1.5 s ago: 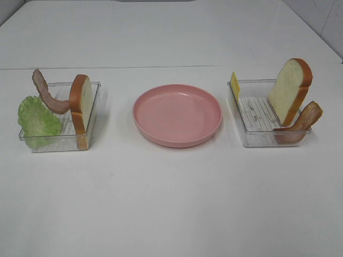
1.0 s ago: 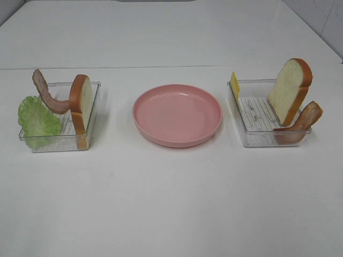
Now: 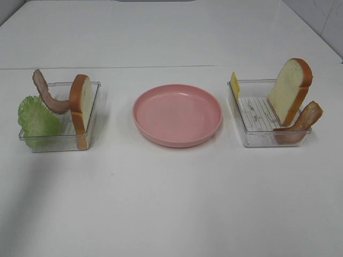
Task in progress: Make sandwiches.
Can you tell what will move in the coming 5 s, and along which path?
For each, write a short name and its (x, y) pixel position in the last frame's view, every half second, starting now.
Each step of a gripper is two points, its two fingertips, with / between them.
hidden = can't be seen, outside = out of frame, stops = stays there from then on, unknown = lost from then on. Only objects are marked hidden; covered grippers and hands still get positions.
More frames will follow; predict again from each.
bread slice: (81, 111) (80, 112) (80, 113) (86, 111) (117, 96) (148, 82) (175, 97) (183, 108) (179, 112) (176, 115) (176, 115)
left gripper: outside outside outside (75, 100)/(93, 103) (105, 86)/(121, 88) (134, 72)/(150, 72) (159, 89)/(175, 88) (161, 102)/(184, 99) (140, 86)/(176, 82) (112, 65)/(158, 62) (72, 85)/(117, 83)

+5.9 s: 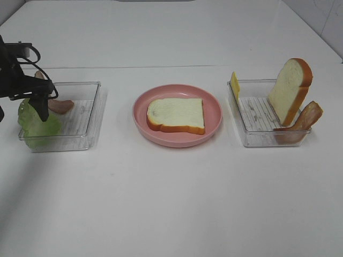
green lettuce leaf: (39, 121) (36, 110) (34, 100) (90, 73) (148, 60) (165, 82) (181, 103) (180, 106) (176, 108) stops
left gripper: (0, 122)/(44, 121) (12, 110)/(39, 110) (24, 98)/(33, 98) (82, 70)/(86, 70) (137, 57)/(140, 57) (152, 78)/(155, 78) (167, 99)/(170, 99) (166, 103)/(169, 103) (142, 81)/(175, 84) (101, 33)/(144, 35) (4, 47)/(51, 44)

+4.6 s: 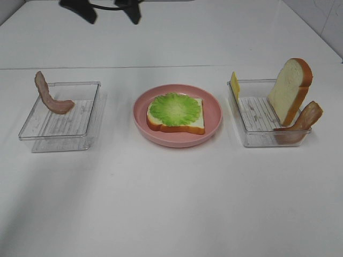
pinkish bacon strip: (49, 98) (49, 98) (49, 98) (49, 98) (49, 98) (50, 95) (63, 72) (115, 32) (189, 43) (203, 77) (199, 98)
left gripper: (93, 23)/(136, 24) (6, 53)/(52, 51) (17, 82)/(57, 80) (26, 88)/(58, 86) (32, 88)/(51, 87) (38, 85)/(45, 84) (49, 61)/(54, 60) (104, 19)/(109, 18) (183, 33)/(187, 31) (199, 68)/(204, 65) (188, 91)/(192, 89)

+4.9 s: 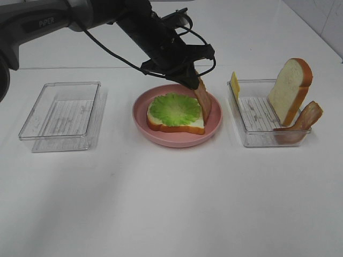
pinkish bacon strip: (203, 96) (185, 102) (182, 105) (178, 109) stops
left gripper: (193, 89)/(197, 87) (165, 95)/(169, 94) (158, 93)/(169, 94) (120, 68)/(163, 76) (54, 23)/(101, 29) outside outside outside outside outside outside

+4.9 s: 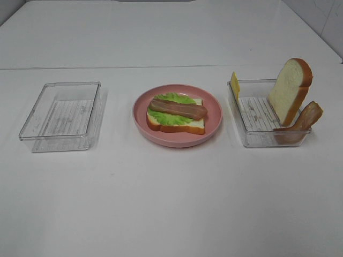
brown bacon strip: (301, 125) (301, 125) (301, 125) (301, 126) (301, 126) (302, 126) (309, 115) (274, 87) (209, 48) (172, 68) (159, 91)
right gripper: outside outside (301, 88)/(342, 90) (303, 94)/(336, 96) (305, 105)/(325, 106) (307, 116)/(315, 116) (314, 106)/(318, 106) (277, 75)/(281, 75) (211, 34)/(214, 35) (170, 57)/(174, 58) (157, 78)/(165, 79)

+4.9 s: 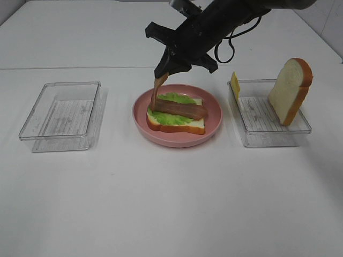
brown bacon strip: (157, 89) (166, 96) (175, 103) (180, 106) stops
yellow cheese slice: (235, 87) (235, 87) (235, 87) (235, 87) (235, 87) (235, 87) (235, 87) (235, 87) (237, 84) (236, 72) (211, 62)
right gripper: (156, 77)/(160, 78) (162, 81)/(179, 81) (167, 84)/(198, 84) (181, 68)/(223, 67) (206, 59)/(252, 59) (216, 76)/(259, 78) (218, 87)/(250, 89) (227, 91)/(240, 91) (233, 86)/(237, 85) (233, 70)/(237, 70) (209, 58)/(212, 59)

